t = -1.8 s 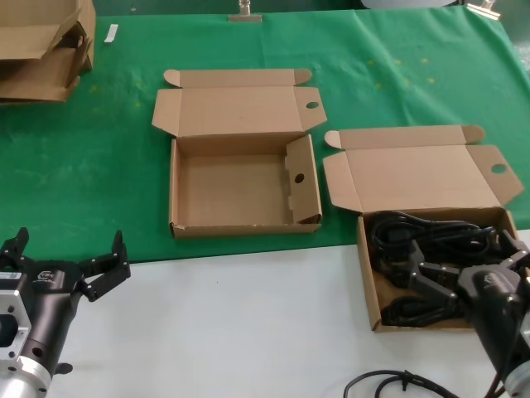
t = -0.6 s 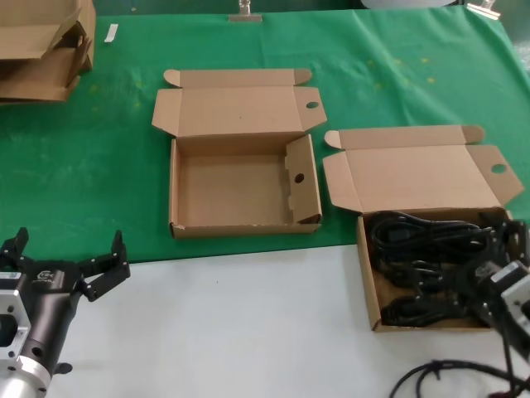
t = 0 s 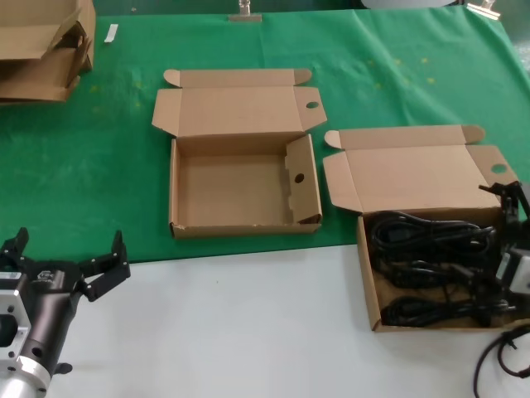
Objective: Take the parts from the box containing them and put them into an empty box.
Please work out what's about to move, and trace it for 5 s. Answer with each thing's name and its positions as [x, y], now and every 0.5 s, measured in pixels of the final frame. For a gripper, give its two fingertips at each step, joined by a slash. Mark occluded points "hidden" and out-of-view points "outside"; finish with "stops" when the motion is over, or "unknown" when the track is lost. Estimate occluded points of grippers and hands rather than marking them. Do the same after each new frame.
black coiled power cable: [433, 234] [433, 234] [433, 234] [432, 232] [430, 226] [429, 215] [436, 206] [441, 204] [427, 202] [361, 175] [280, 152]
black bundled power cable: [434, 246] [434, 246] [434, 246] [434, 246] [432, 241] [430, 230] [434, 221] [437, 217] [422, 213] [358, 186] [279, 163]
robot's right gripper: [455, 266]/[483, 190] [443, 252]/[461, 175] [434, 244]/[447, 170] [431, 248]/[443, 179] [428, 231]/[437, 181] [420, 219]/[424, 196] [436, 211]/[438, 200] [442, 213]/[445, 204] [436, 222]/[439, 212] [361, 174]/[362, 164] [276, 153]/[277, 143]

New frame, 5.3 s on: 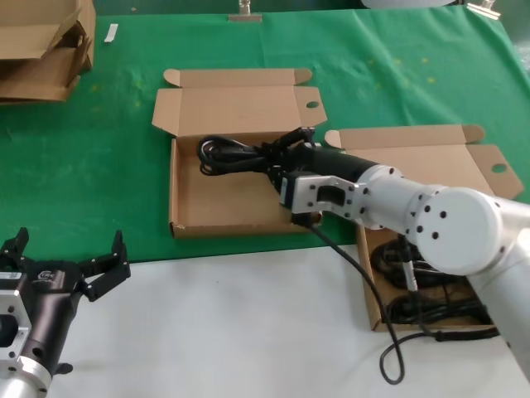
black coiled power cable: [253, 155] [244, 152] [247, 144] [240, 164] stops
black bundled power cable: [253, 166] [245, 163] [247, 158] [240, 189] stops
robot's right gripper: [258, 158]/[258, 148] [249, 157]/[251, 147] [250, 152]/[252, 141] [256, 173]/[261, 145] [329, 180]/[351, 130] [333, 199]/[372, 132] [335, 210]/[393, 146] [348, 217]/[418, 166] [370, 227]/[449, 191] [399, 242]/[484, 223] [412, 249]/[497, 237]

